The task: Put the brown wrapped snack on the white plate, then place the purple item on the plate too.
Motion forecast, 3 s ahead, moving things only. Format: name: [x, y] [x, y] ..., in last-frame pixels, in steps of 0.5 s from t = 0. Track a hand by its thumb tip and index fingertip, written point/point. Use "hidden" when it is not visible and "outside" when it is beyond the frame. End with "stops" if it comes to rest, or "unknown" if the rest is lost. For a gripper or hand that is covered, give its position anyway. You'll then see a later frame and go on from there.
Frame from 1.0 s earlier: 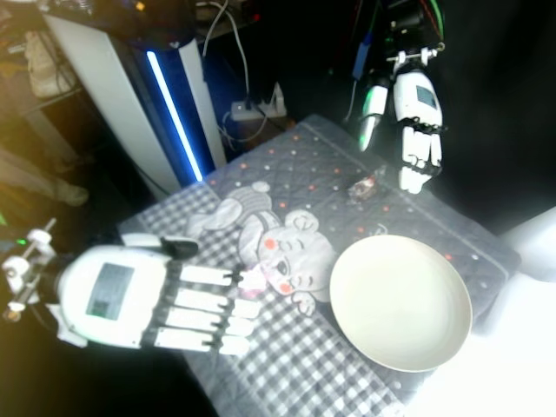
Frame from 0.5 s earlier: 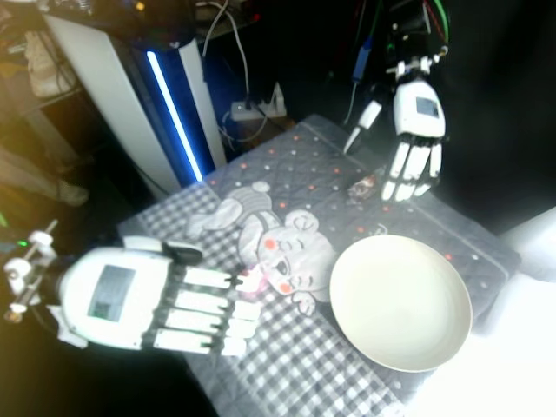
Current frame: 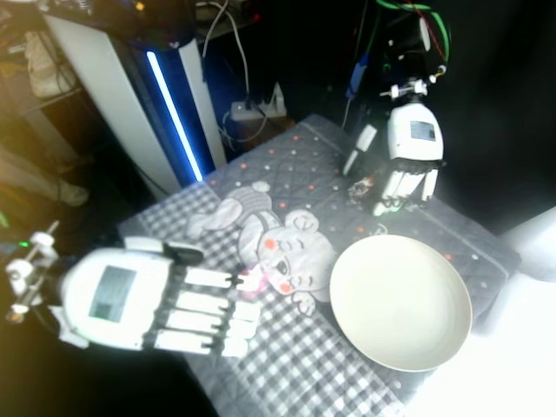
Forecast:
brown wrapped snack: [365, 187] [385, 187] [398, 236] [396, 290] stops
left robot hand: [203, 257]/[259, 283] [205, 261]/[261, 283] [210, 255]/[266, 277] [215, 244]/[276, 260] [231, 259]/[281, 270] [244, 278]/[267, 281] [296, 267]/[316, 263]
right robot hand: [344, 174]/[375, 214] [368, 188]/[401, 200] [372, 211]/[422, 238] [353, 206]/[420, 264] [334, 163]/[390, 207] [334, 162]/[391, 209] [333, 159]/[389, 203]

